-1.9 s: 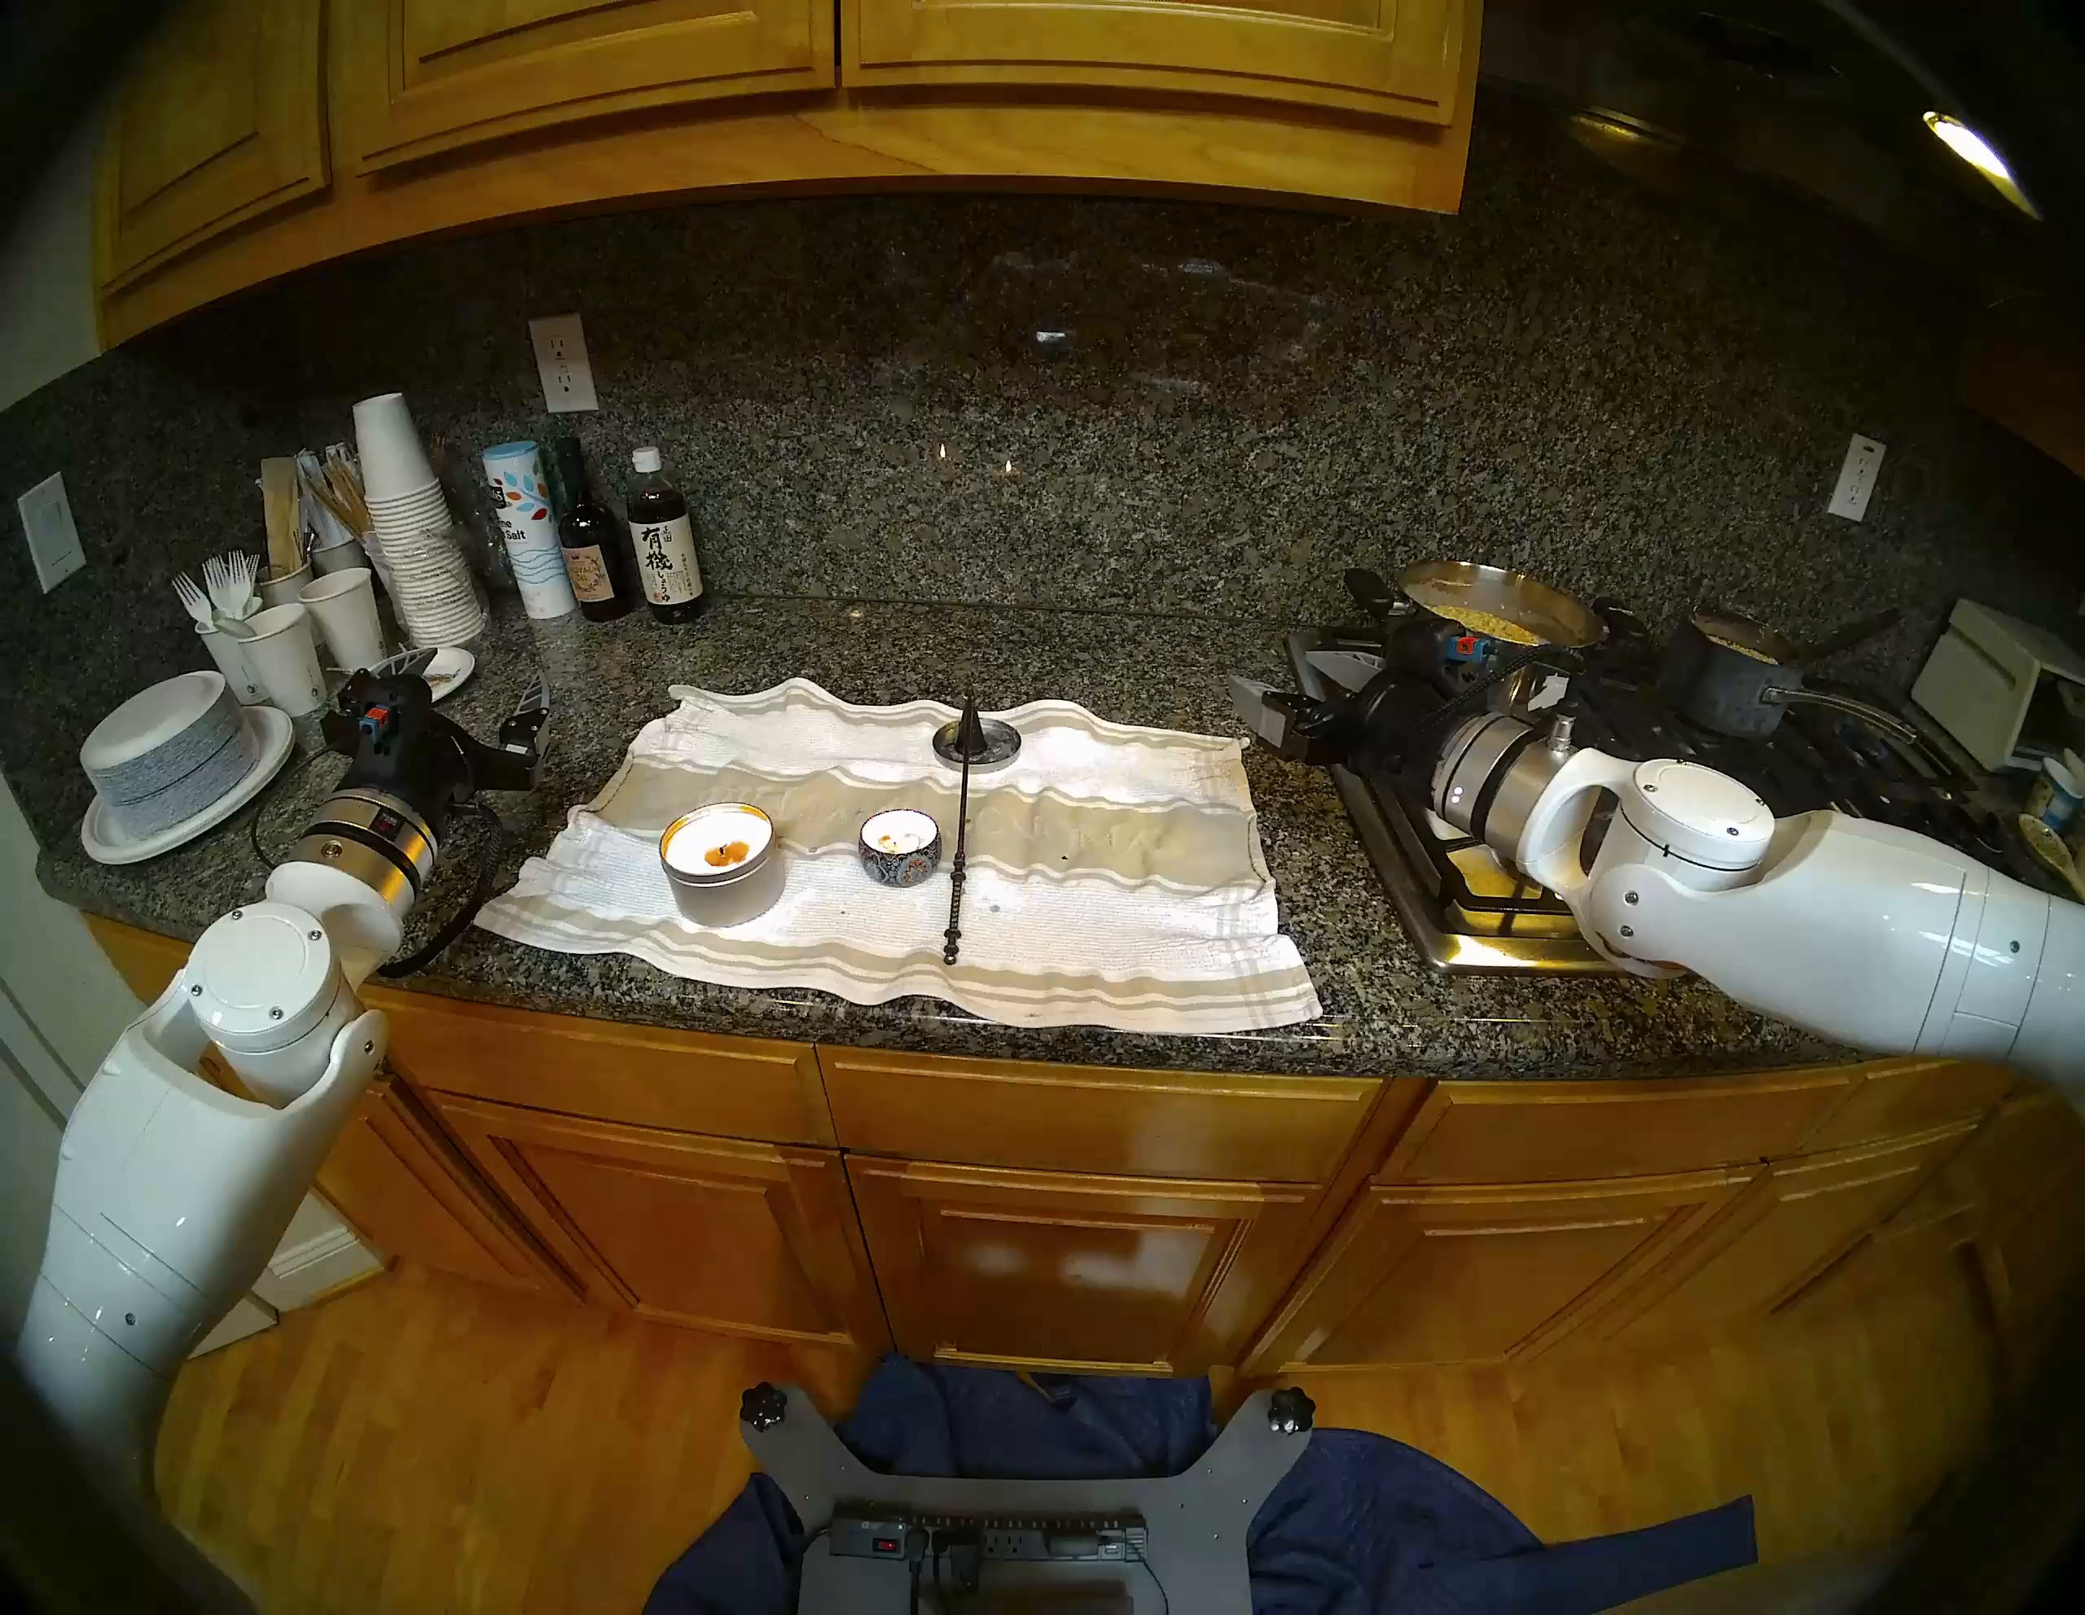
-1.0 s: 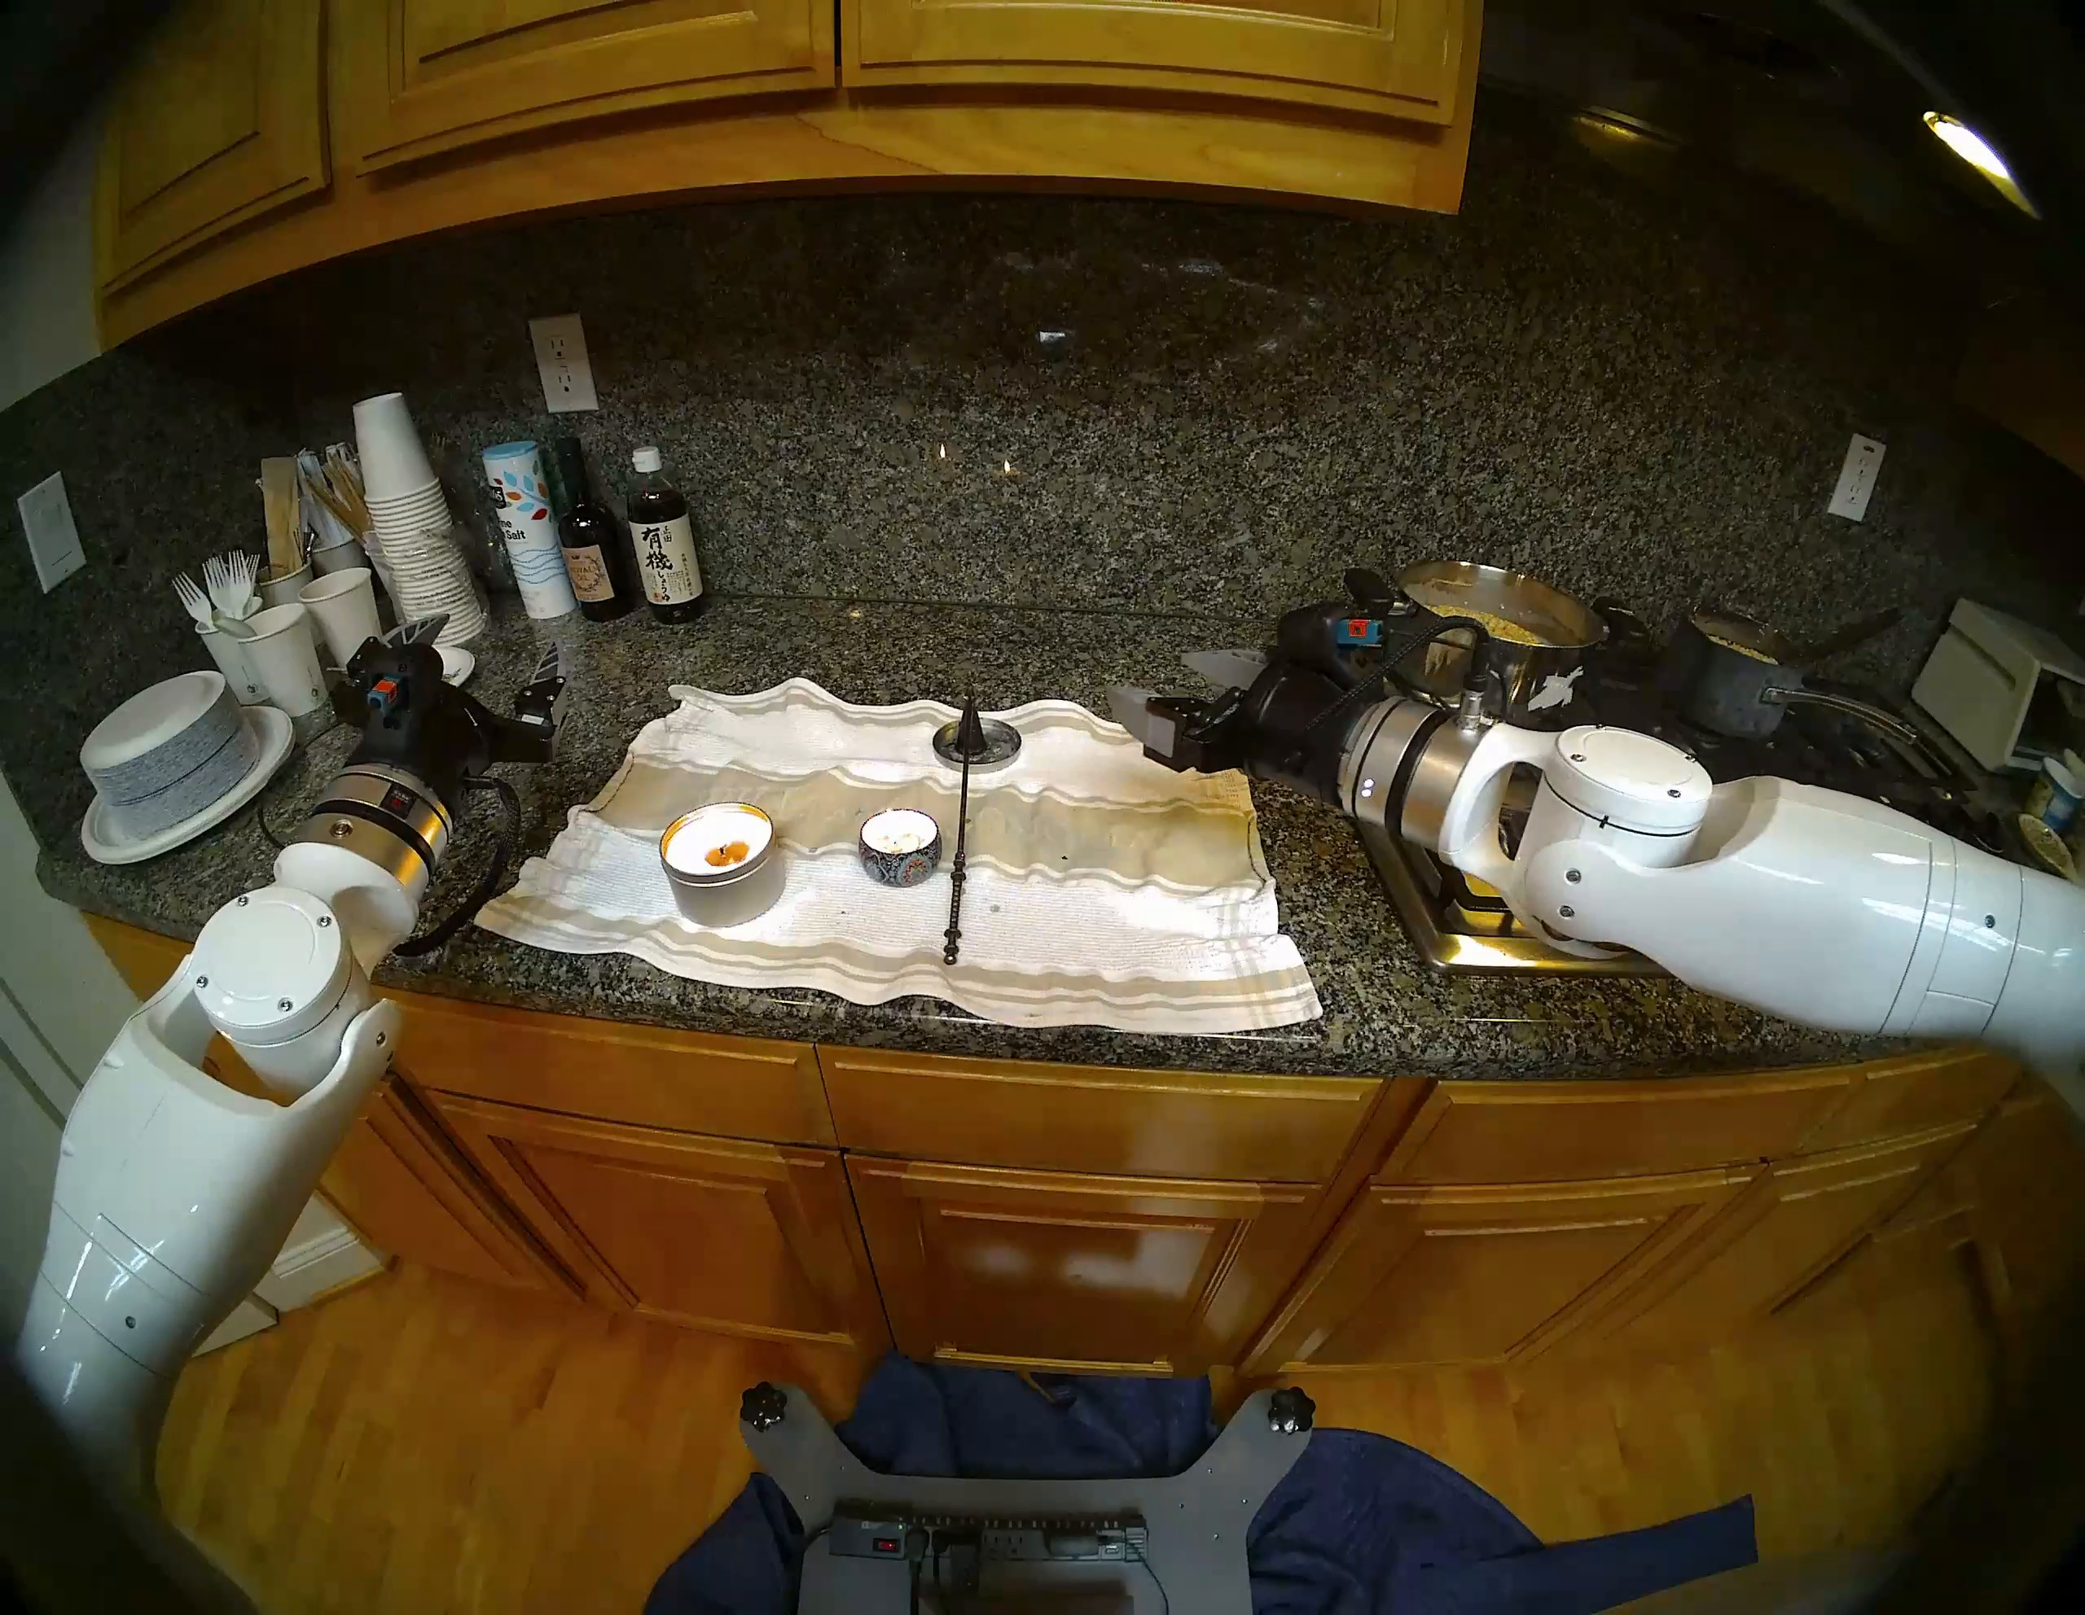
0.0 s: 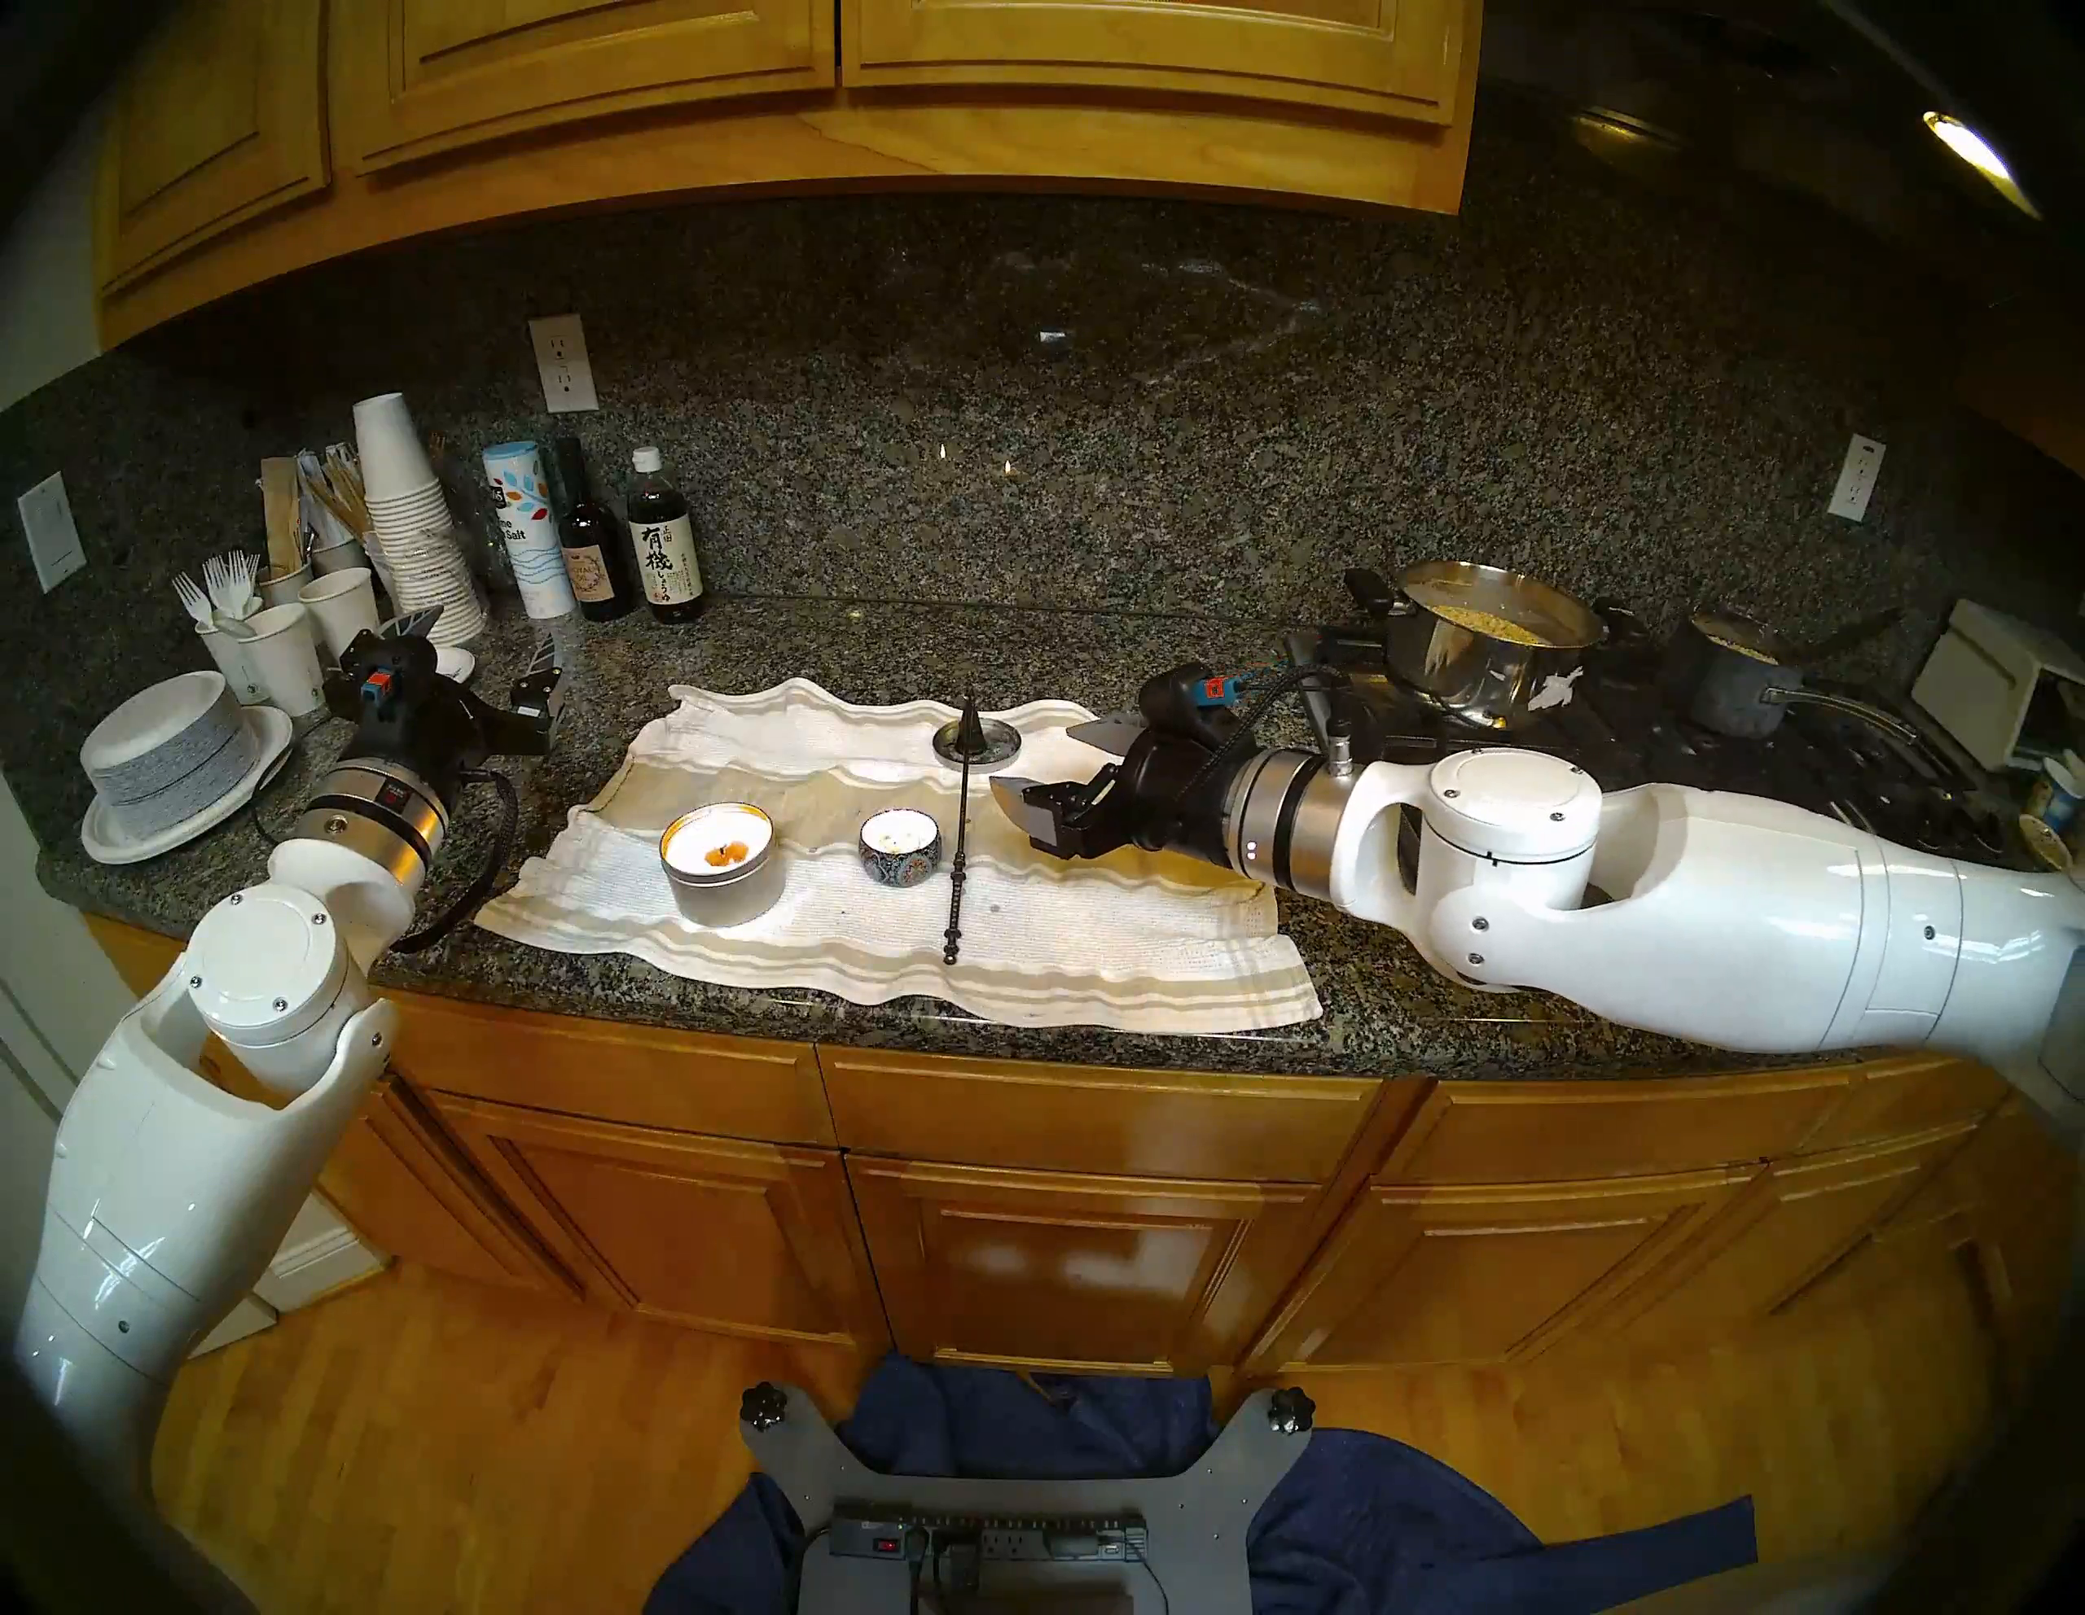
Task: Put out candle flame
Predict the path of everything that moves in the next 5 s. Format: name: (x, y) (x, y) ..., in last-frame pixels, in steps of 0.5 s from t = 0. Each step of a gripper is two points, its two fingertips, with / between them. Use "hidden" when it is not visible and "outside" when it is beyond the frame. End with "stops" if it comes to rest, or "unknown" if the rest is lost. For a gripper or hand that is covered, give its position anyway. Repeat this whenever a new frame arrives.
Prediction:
robot's right gripper: (1108, 742)/(1036, 791) (1084, 756)/(1025, 797) (1075, 751)/(1007, 798) (1080, 735)/(1011, 779) (1060, 738)/(995, 777) (1019, 772)/(978, 797) stops

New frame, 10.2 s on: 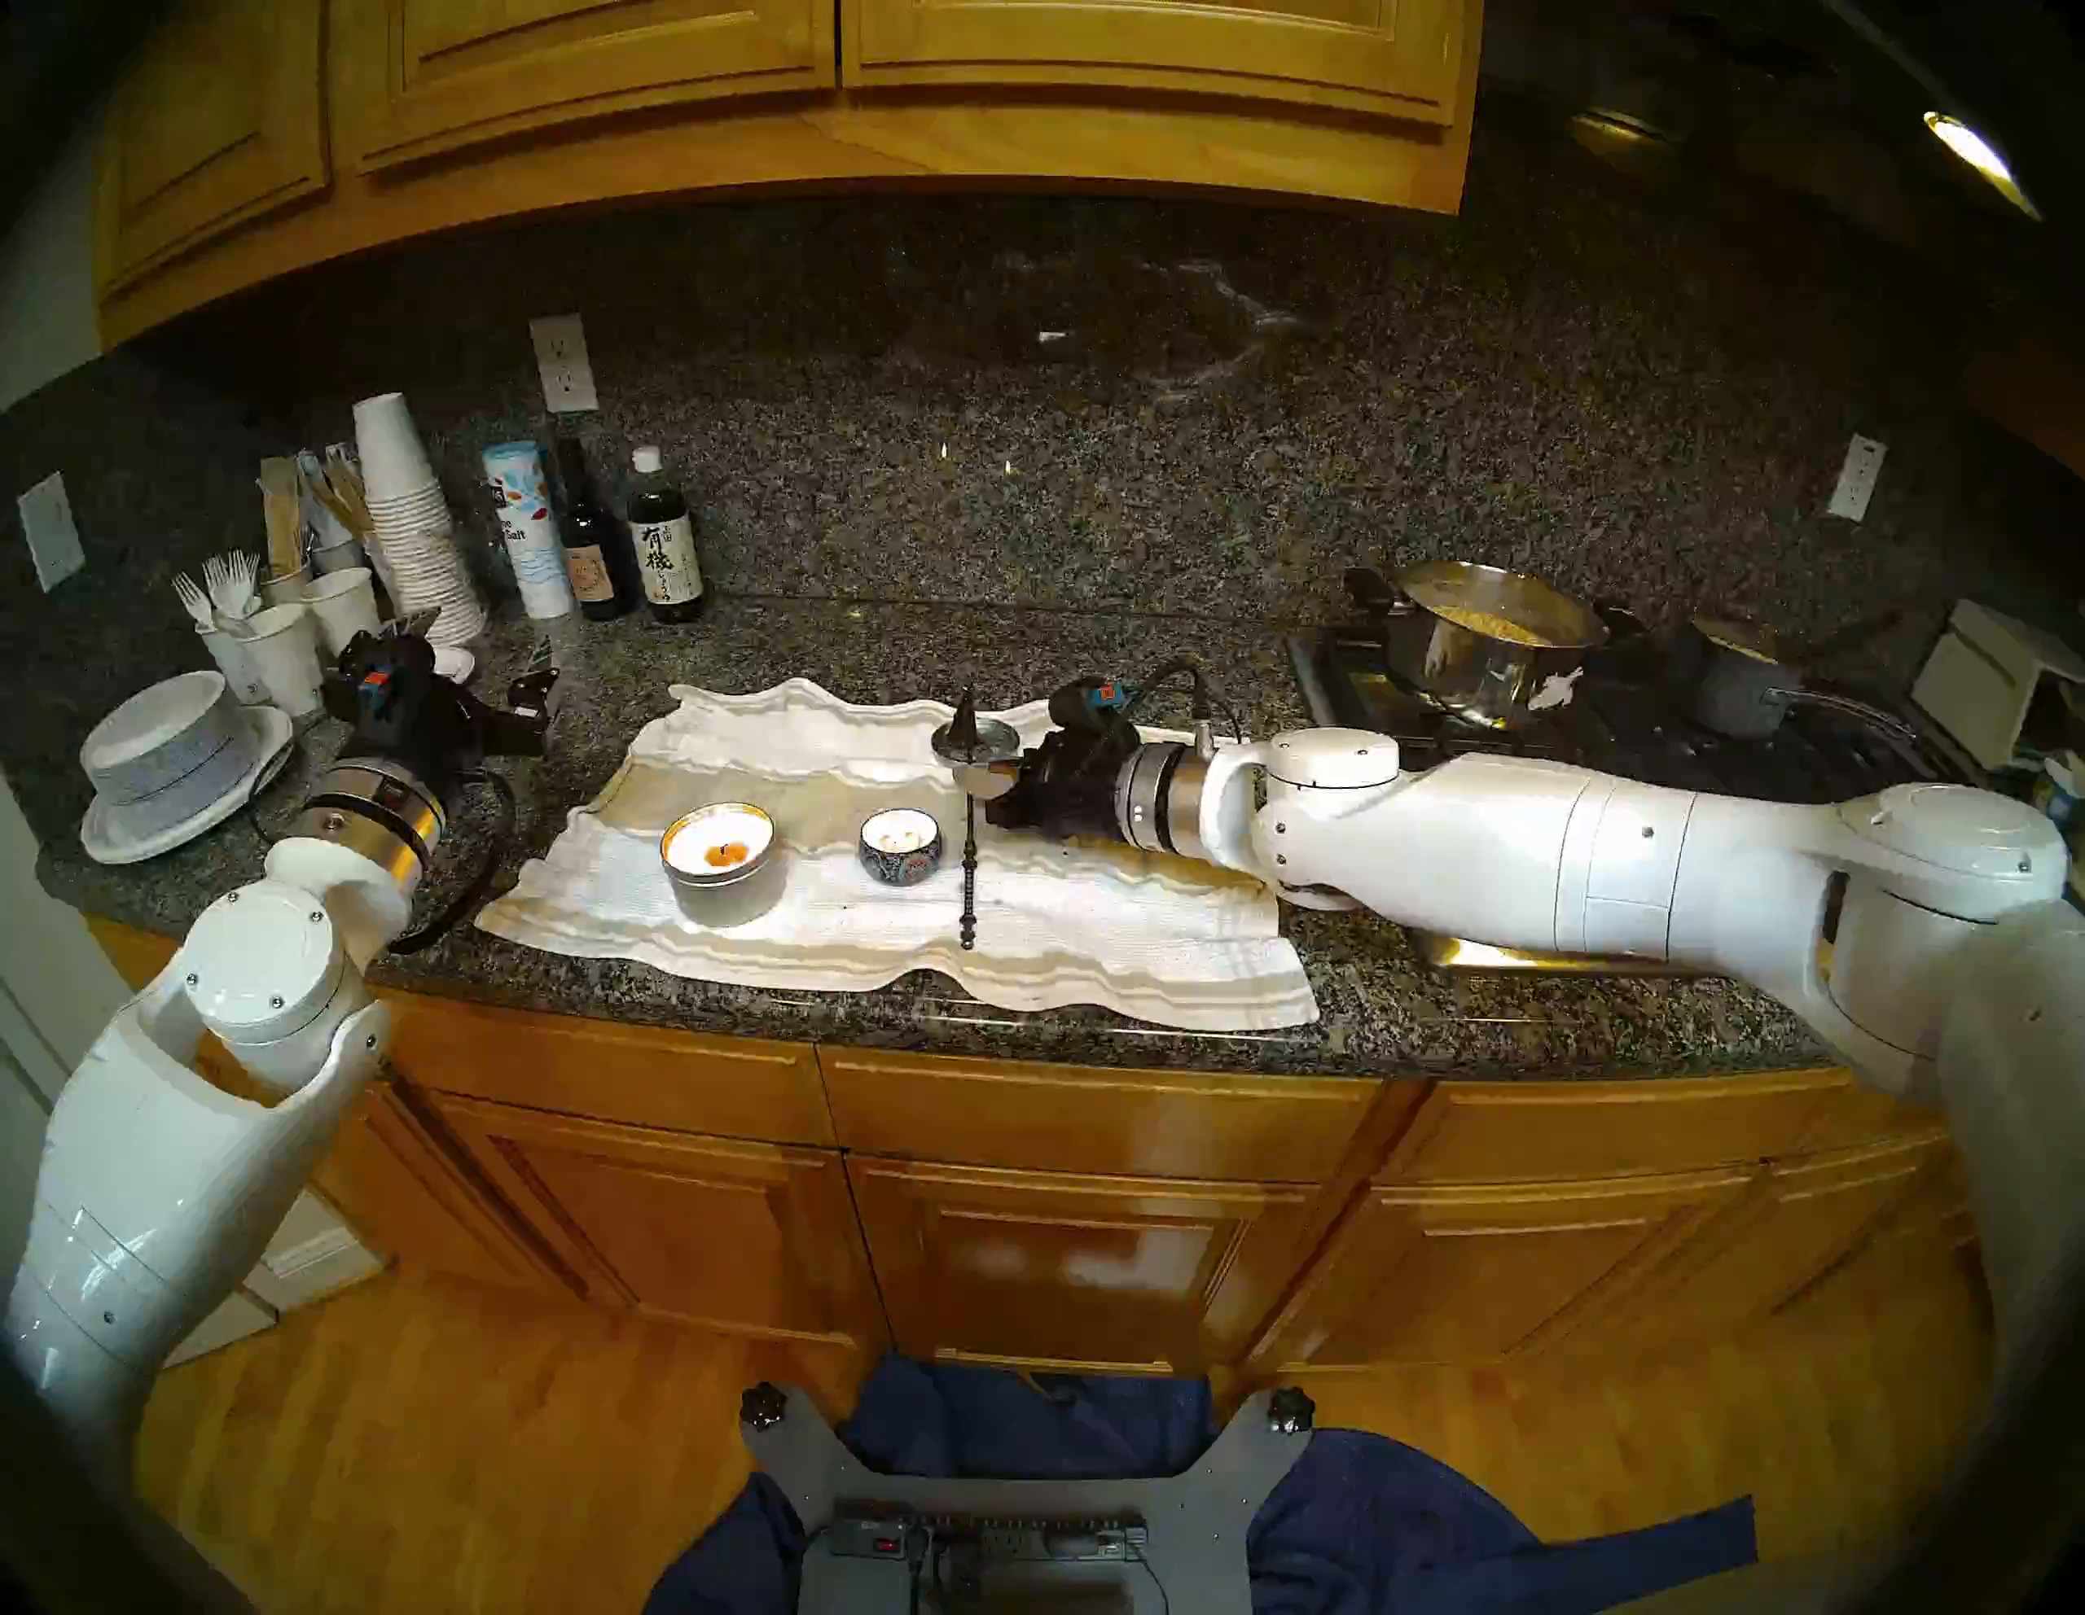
black candle snuffer: (971, 811) (977, 804) (1004, 791) (1024, 768) (1056, 759) (1054, 791) (1037, 820) (1044, 837) (1051, 856) (1052, 863) (1052, 873)
robot's right gripper: (992, 775)/(987, 777) (990, 765)/(988, 766) (1009, 749)/(1008, 750) (1033, 724)/(1032, 724) (1073, 722)/(1072, 723) (1066, 768)/(1065, 769) (1052, 793)/(1052, 794) (1058, 812)/(1057, 813) (1062, 830)/(1062, 831) stops

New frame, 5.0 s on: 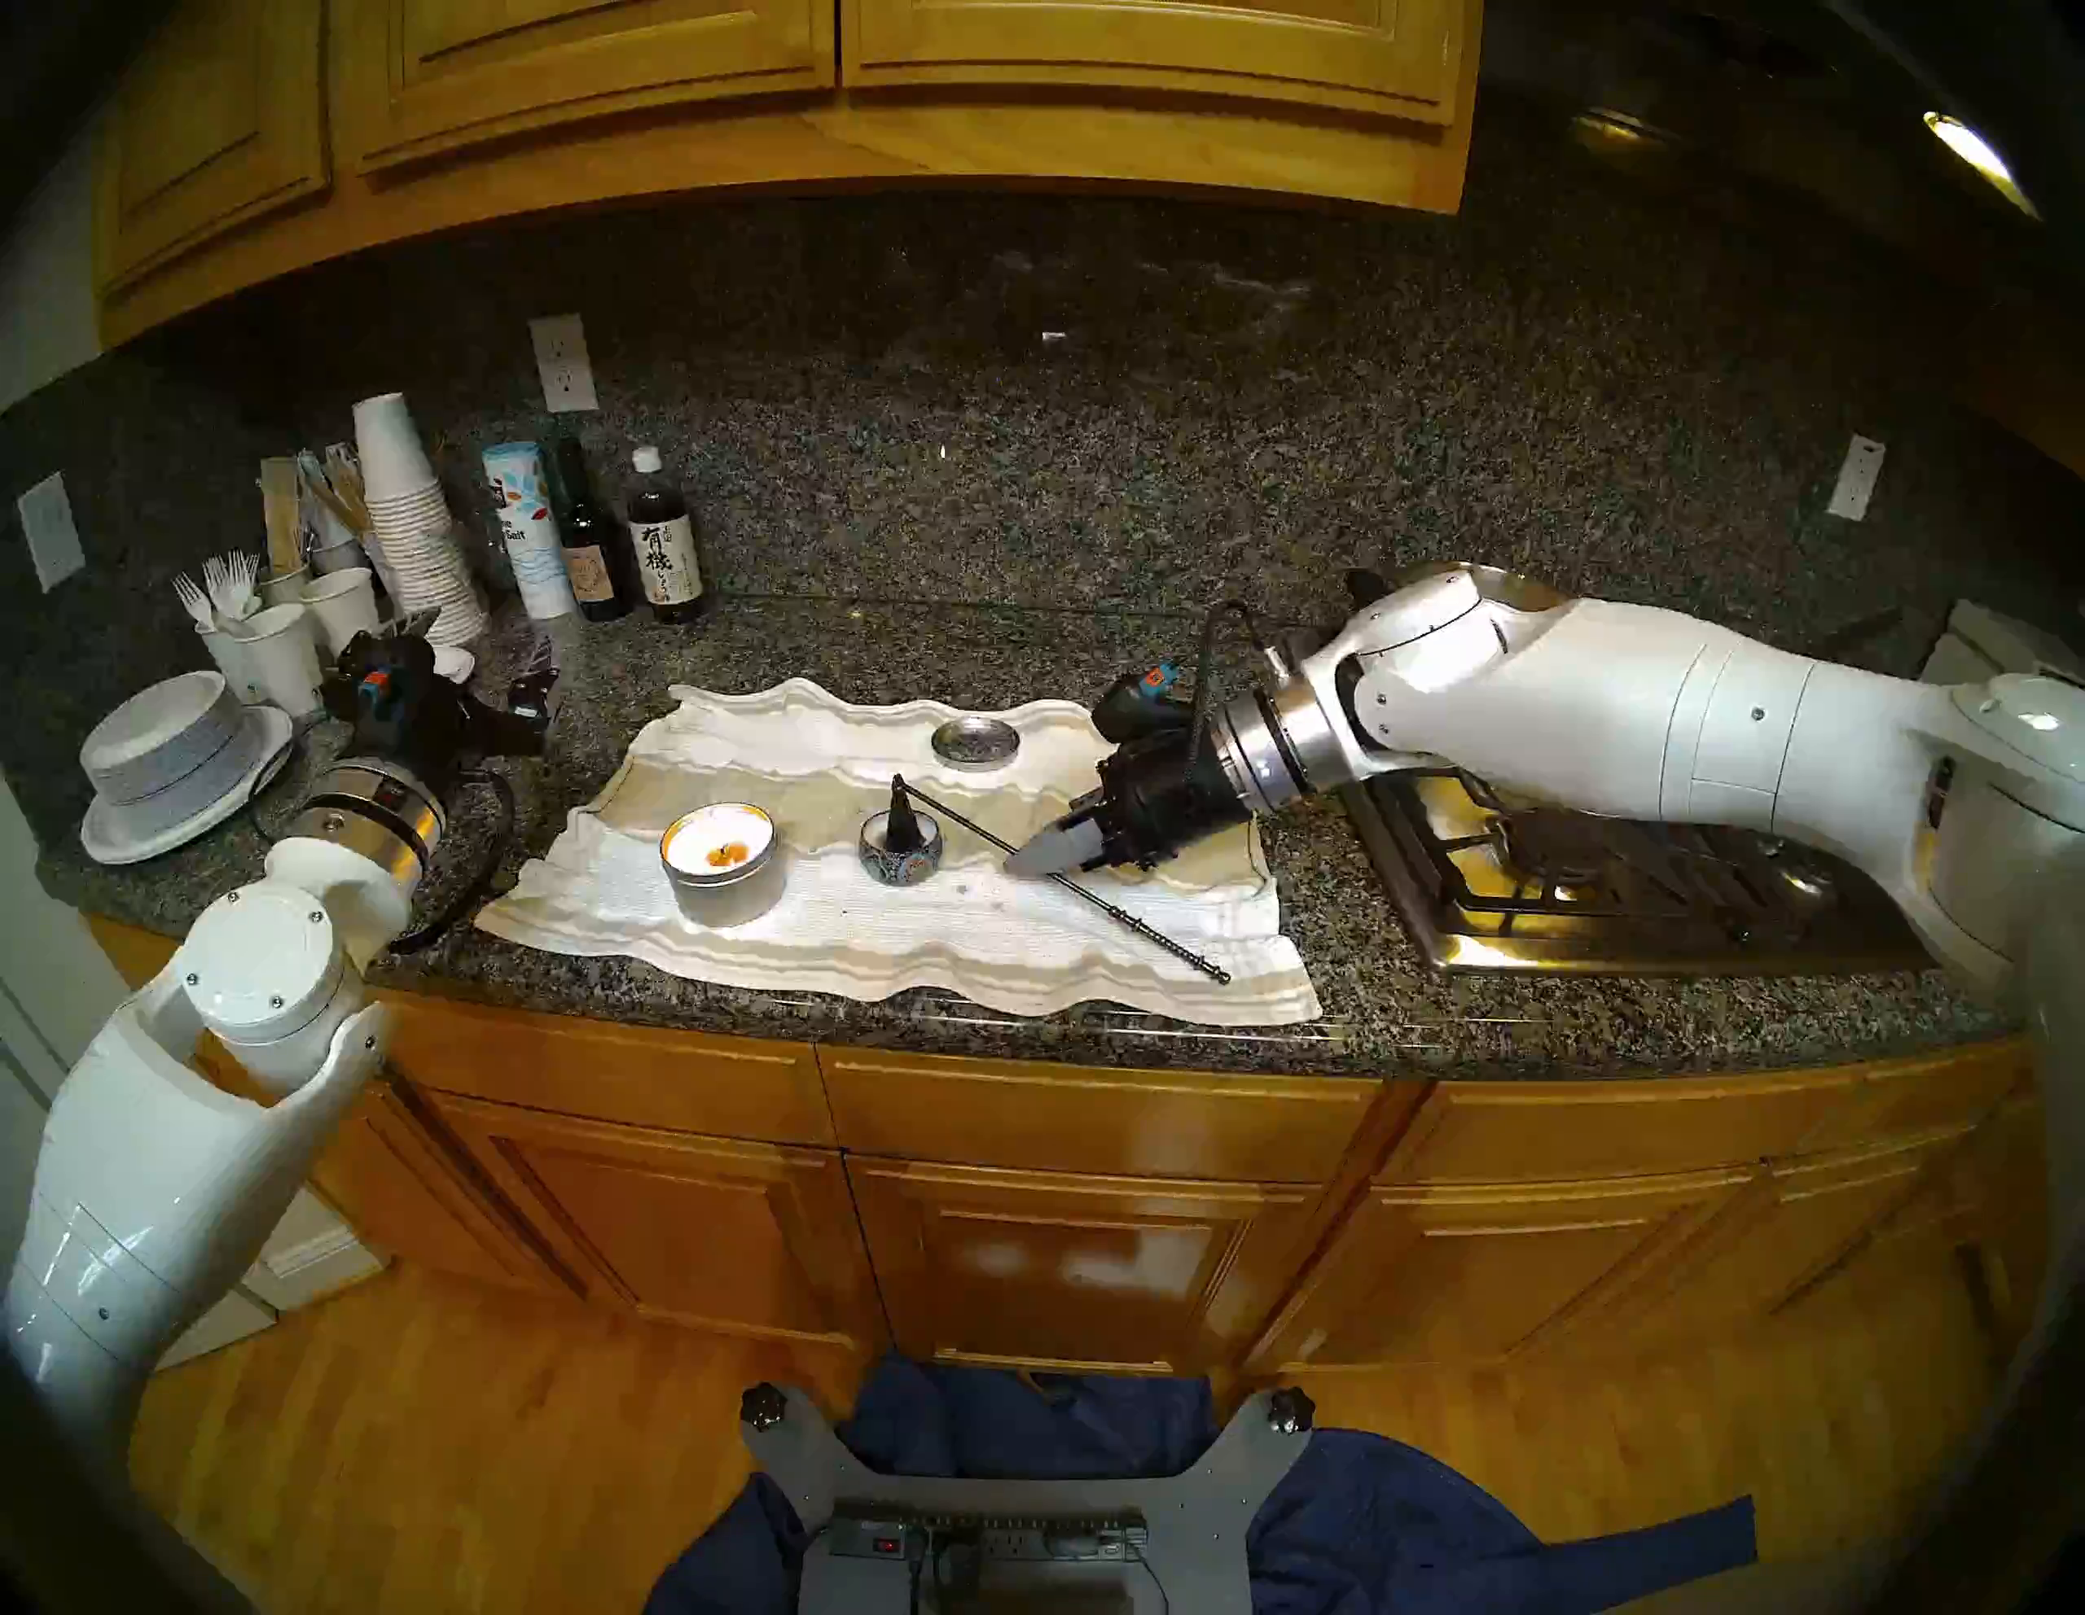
black candle snuffer: (1052, 873) (1049, 876) (1049, 876) (1048, 873) (1050, 859) (1060, 832) (1057, 811) stops
robot's left gripper: (412, 637)/(526, 660) (412, 637)/(526, 660) (412, 637)/(526, 660) (412, 638)/(526, 661) (412, 638)/(526, 661) (412, 638)/(526, 661) (412, 638)/(526, 661) (412, 638)/(526, 661) (416, 636)/(530, 657) (459, 633)/(567, 653) (555, 650)/(659, 681)
robot's right gripper: (1056, 845)/(1056, 846) (1054, 847)/(1053, 848) (1056, 847)/(1055, 848) (1055, 847)/(1054, 848) (1050, 834)/(1049, 835) (1061, 811)/(1061, 812) (1060, 794)/(1059, 795) (1057, 777)/(1057, 778) (1067, 771)/(1066, 772) (1061, 781)/(1060, 782) (1054, 788)/(1053, 789)

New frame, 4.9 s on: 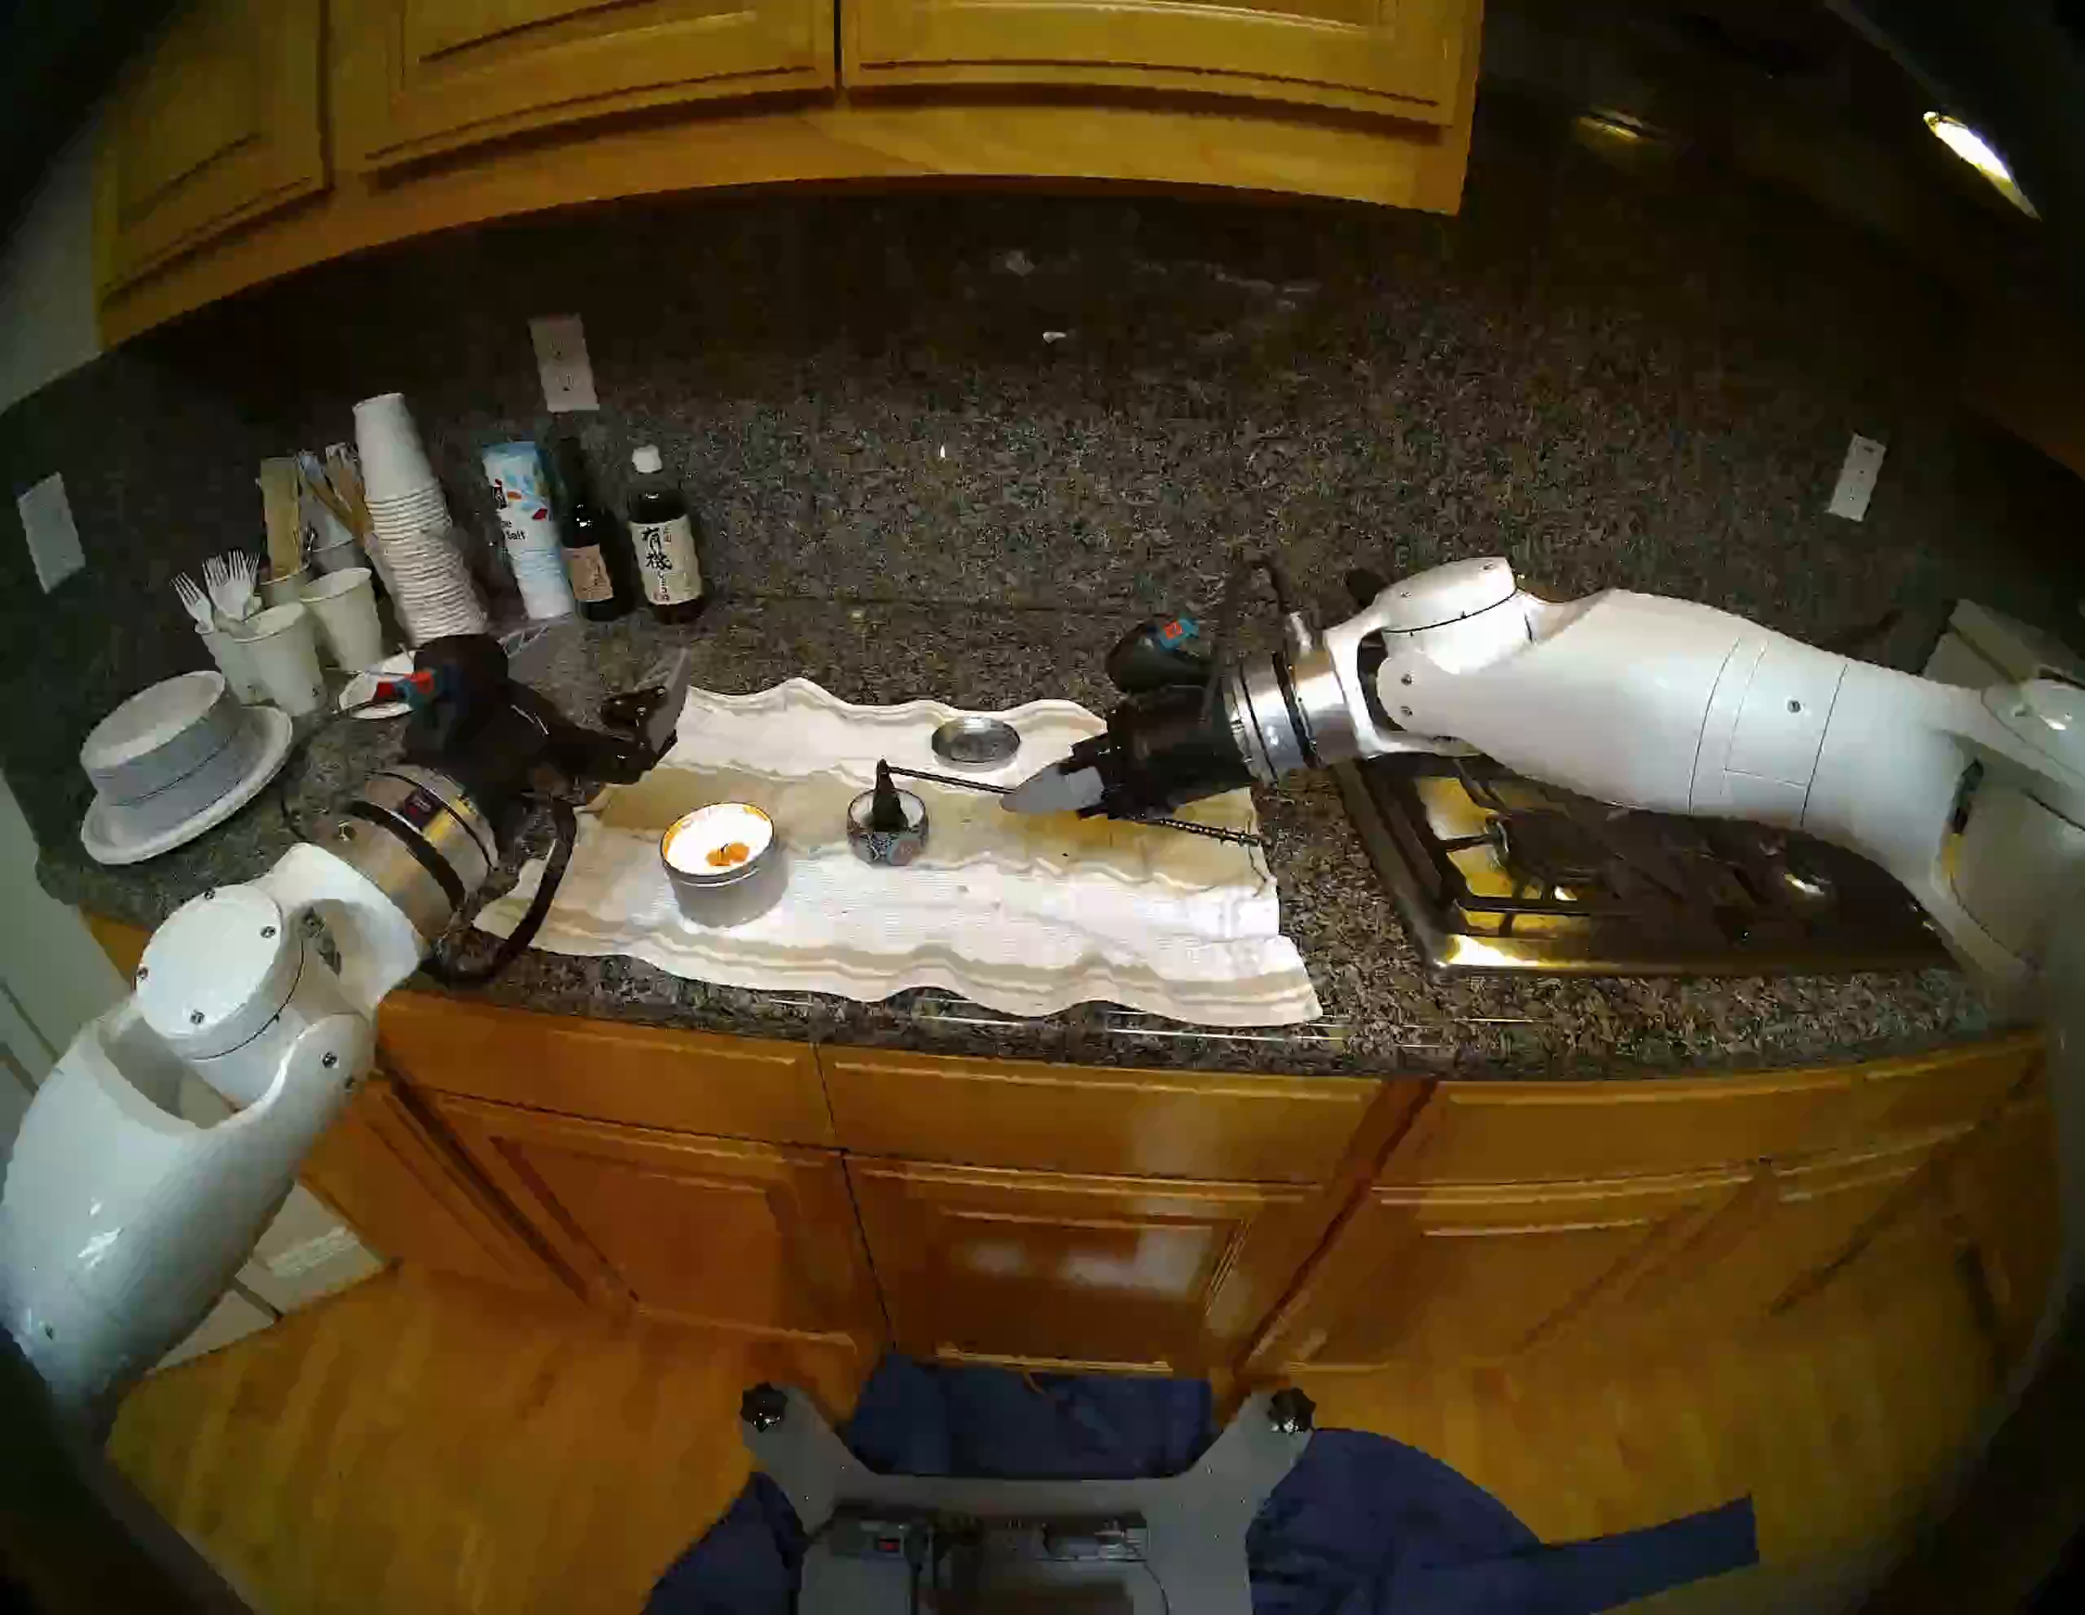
black candle snuffer: (1059, 804) (1056, 811) (1059, 814) (1062, 814) (1055, 814) (1055, 827) (1056, 807) (1038, 791) (998, 772) (950, 766) (909, 782)
robot's left gripper: (541, 649)/(646, 679) (620, 675)/(642, 682) (691, 734)/(695, 735) (757, 804)/(760, 805) (796, 837)/(800, 839) (820, 845)/(824, 847) (779, 785)/(783, 787) (625, 698)/(629, 699) (540, 705)/(544, 705) (462, 689)/(552, 709) (415, 687)/(520, 704)
robot's right gripper: (1054, 786)/(1054, 787) (1056, 796)/(1055, 797) (1058, 801)/(1058, 801) (1064, 797)/(1063, 798) (1053, 800)/(1053, 801) (1054, 808)/(1054, 810) (1060, 791)/(1060, 792) (1046, 773)/(1045, 774) (1006, 752)/(1006, 753) (960, 750)/(959, 751) (916, 769)/(916, 771)

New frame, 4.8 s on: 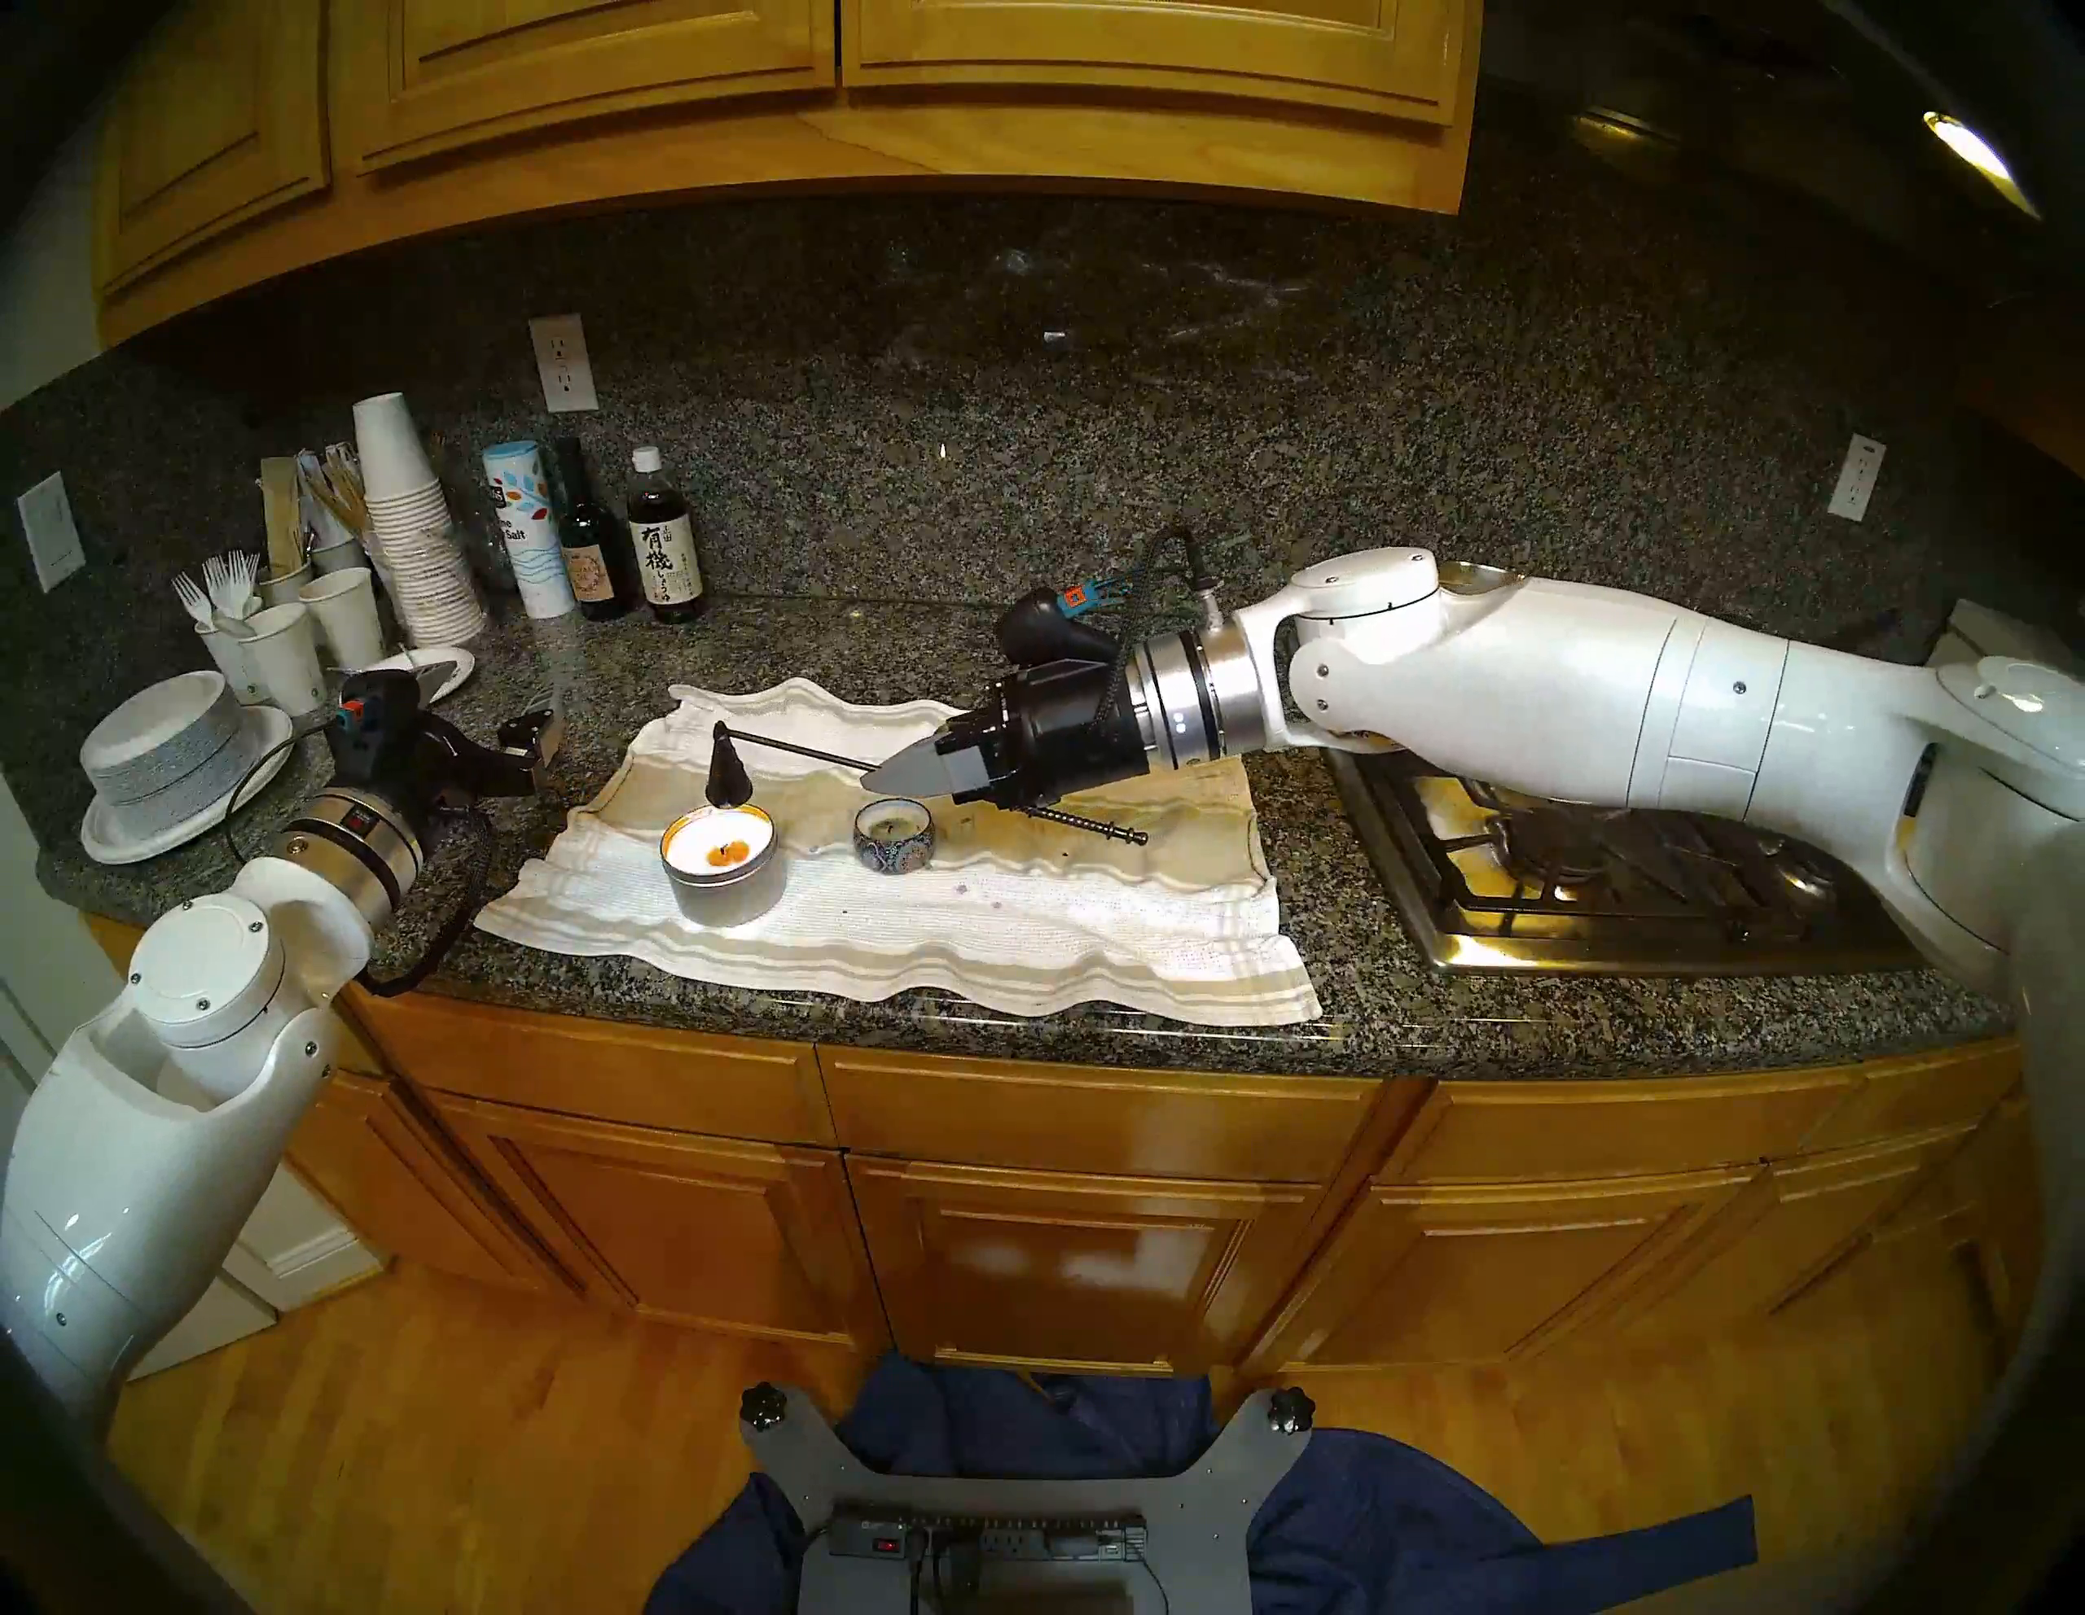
black candle snuffer: (916, 778) (899, 788) (893, 807) (899, 821) (897, 824) (896, 828) (897, 831) (899, 832) (896, 822) (899, 802) (899, 790)
robot's right gripper: (928, 766)/(927, 767) (908, 774)/(907, 775) (899, 794)/(899, 795) (903, 805)/(902, 806) (901, 809)/(901, 810) (898, 814)/(897, 815) (896, 819)/(896, 820) (902, 819)/(901, 820) (900, 812)/(900, 813) (903, 789)/(902, 790) (905, 775)/(904, 775)

